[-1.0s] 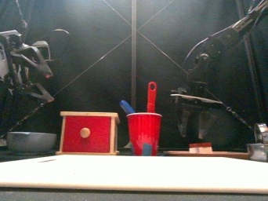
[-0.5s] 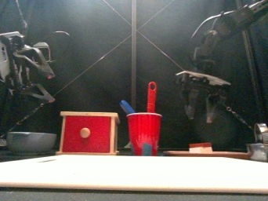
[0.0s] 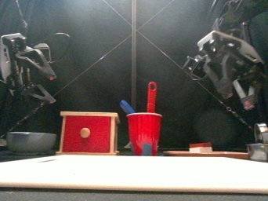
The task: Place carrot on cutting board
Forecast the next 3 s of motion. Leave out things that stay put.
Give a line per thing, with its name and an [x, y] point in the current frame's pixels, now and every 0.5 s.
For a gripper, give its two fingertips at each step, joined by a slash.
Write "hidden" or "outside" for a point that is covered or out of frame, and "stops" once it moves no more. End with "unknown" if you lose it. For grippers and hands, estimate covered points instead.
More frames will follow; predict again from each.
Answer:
orange toy carrot: hidden hidden hidden hidden [210, 126] [173, 139] [168, 148]
left gripper: [55, 78]/[55, 101] [56, 78]/[56, 102] [59, 79]/[57, 102] [59, 79]/[57, 102] [59, 79]/[57, 102] [60, 67]/[63, 90] [64, 68]/[70, 89]
right gripper: [227, 98]/[248, 109] outside outside outside [196, 128]/[218, 123] [156, 140]/[179, 135] [148, 147]/[177, 144]

